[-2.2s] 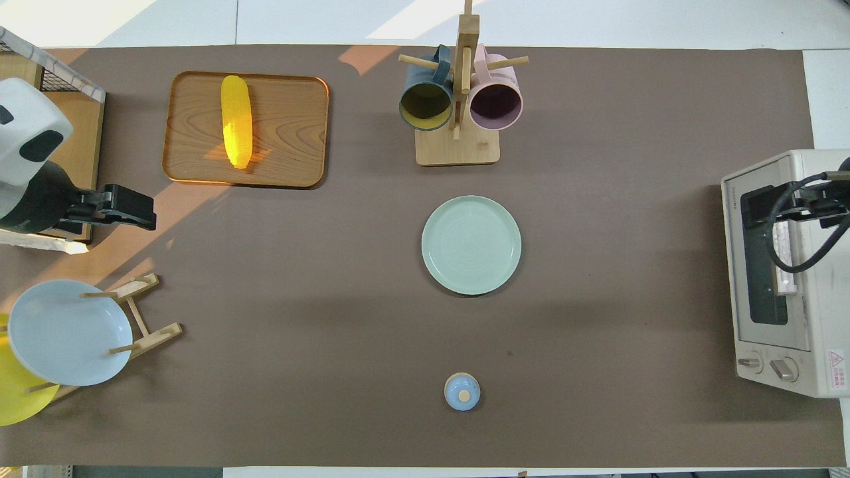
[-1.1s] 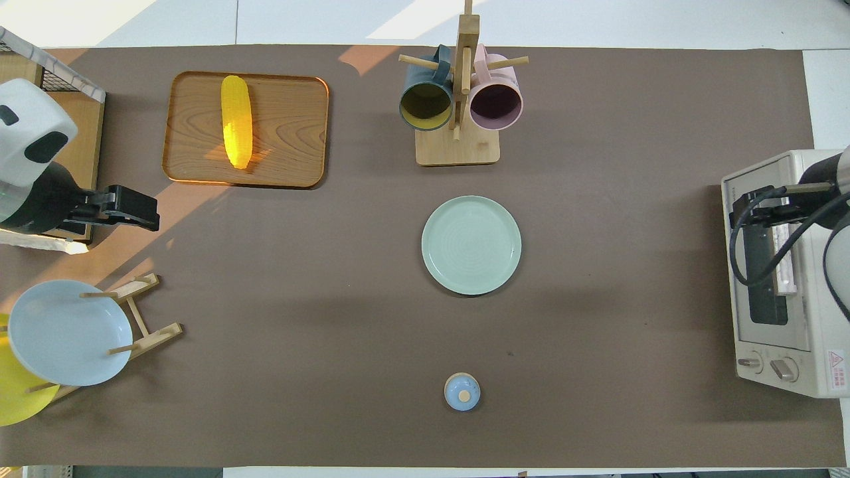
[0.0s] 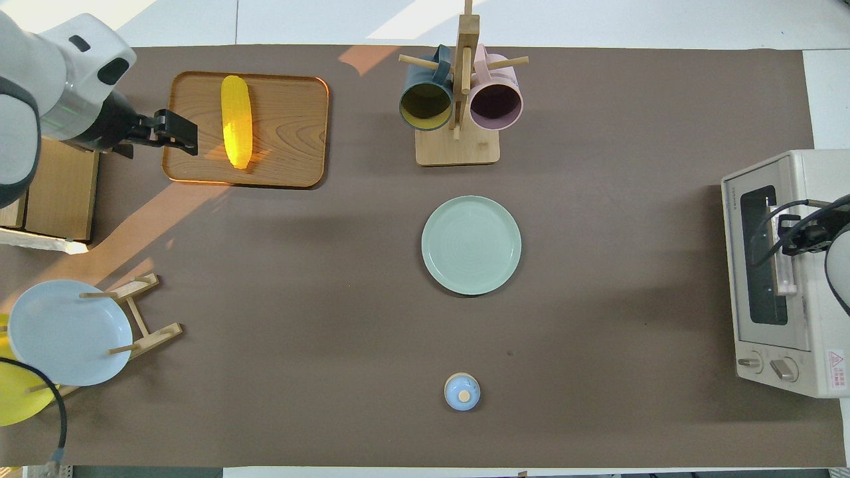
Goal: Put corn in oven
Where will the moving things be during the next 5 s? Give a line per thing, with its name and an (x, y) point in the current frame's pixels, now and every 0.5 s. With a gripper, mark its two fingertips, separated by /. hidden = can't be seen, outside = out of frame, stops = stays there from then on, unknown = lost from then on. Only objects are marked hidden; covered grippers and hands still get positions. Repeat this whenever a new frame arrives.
yellow corn cob: (236, 121) (236, 121) (235, 121) (230, 123) (230, 123) (246, 133) (321, 195) (361, 239) (433, 281) (463, 271) (482, 250)
toaster oven door: (766, 252) (763, 253) (754, 254) (715, 256) (698, 259) (690, 260) stops
robot's left gripper: (188, 148)/(127, 152) (239, 110)/(190, 113) (245, 109)/(200, 107) (247, 114)/(203, 112) (246, 121)/(220, 119) (284, 134)/(254, 134) (337, 195)/(306, 194) (386, 240)/(357, 239) (465, 272)/(436, 272) (493, 242)/(464, 243) (494, 237)/(464, 239)
robot's right gripper: (787, 246)/(786, 246) (784, 254)/(783, 254) (756, 255)/(755, 255) (671, 257)/(670, 257) (642, 262)/(642, 262) (635, 270)/(635, 270) (634, 263)/(633, 263) (663, 246)/(639, 242) (695, 250)/(642, 245) stops

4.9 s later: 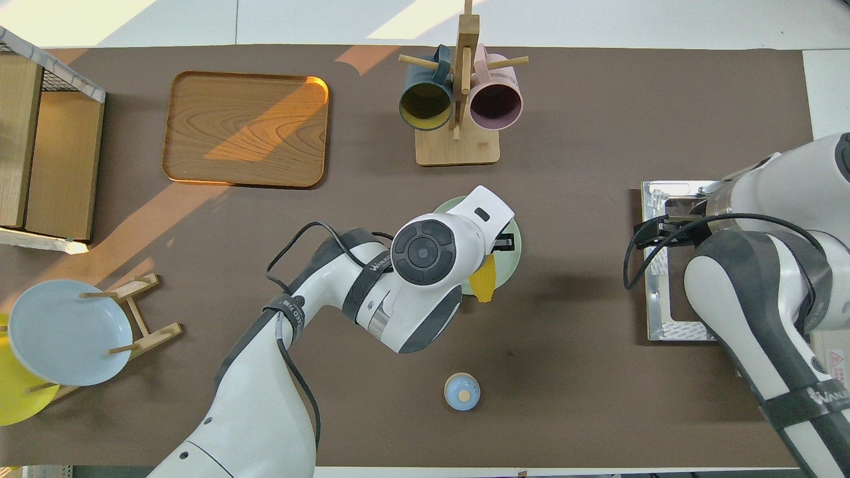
yellow corn cob: (482, 251) (480, 246) (477, 244) (477, 244) (477, 244) (477, 244) (477, 244) (498, 241) (557, 233) (676, 238) hidden
pale green plate: (471, 244) (471, 244) (471, 244) (471, 244) (471, 244) (471, 244) (471, 244) (490, 241) (549, 234) (662, 240) hidden
robot's left gripper: (494, 238)/(464, 239) (500, 237)/(452, 240) (462, 220)/(413, 223) (362, 194)/(311, 193) (259, 173)/(205, 173) (179, 177)/(118, 179) (162, 215)/(97, 216) (159, 225)/(92, 223) (144, 228)/(73, 224) stops
robot's right gripper: (692, 247)/(639, 243) (692, 246)/(639, 242) (679, 228)/(623, 228) (592, 224)/(537, 224) (469, 230)/(418, 230) (435, 239)/(398, 241) (434, 254)/(411, 256) (435, 251)/(433, 251) (502, 237)/(500, 237) (634, 238)/(633, 238) (703, 255)/(701, 255)

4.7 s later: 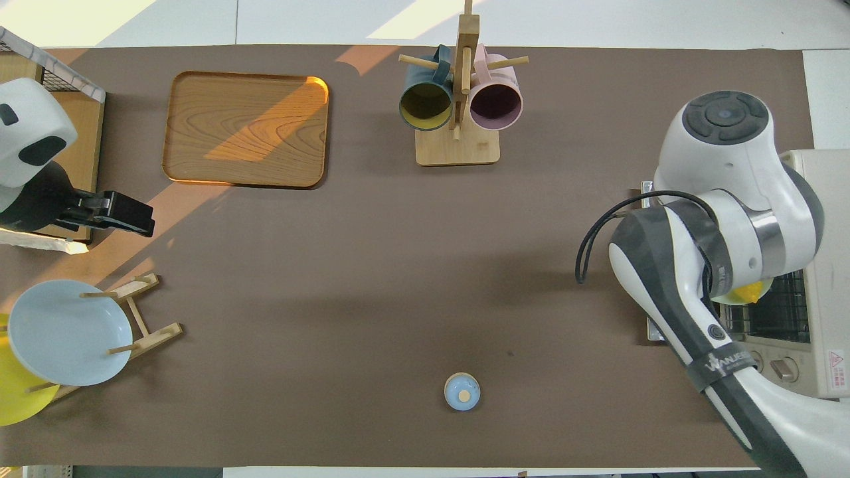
yellow corn cob: (744, 247) hidden hidden hidden (773, 260) (773, 260) (775, 260) (781, 259) hidden hidden hidden
pale green plate: (724, 250) hidden hidden hidden (768, 258) (768, 258) (769, 258) (773, 258) hidden (801, 258) (801, 258)
toaster oven door: (689, 260) (689, 260) (689, 260) (689, 260) (689, 260) (689, 260) (690, 260) (714, 257) (756, 253) (766, 252) (766, 252)
robot's right gripper: (662, 249)/(660, 250) (723, 257)/(722, 257) (729, 259)/(707, 262) (695, 240)/(672, 242) (624, 257)/(623, 257) (629, 270)/(628, 270) (636, 270)/(636, 270) (674, 257)/(674, 257) (781, 255)/(780, 255) (820, 252)/(791, 256) (833, 228)/(764, 240)

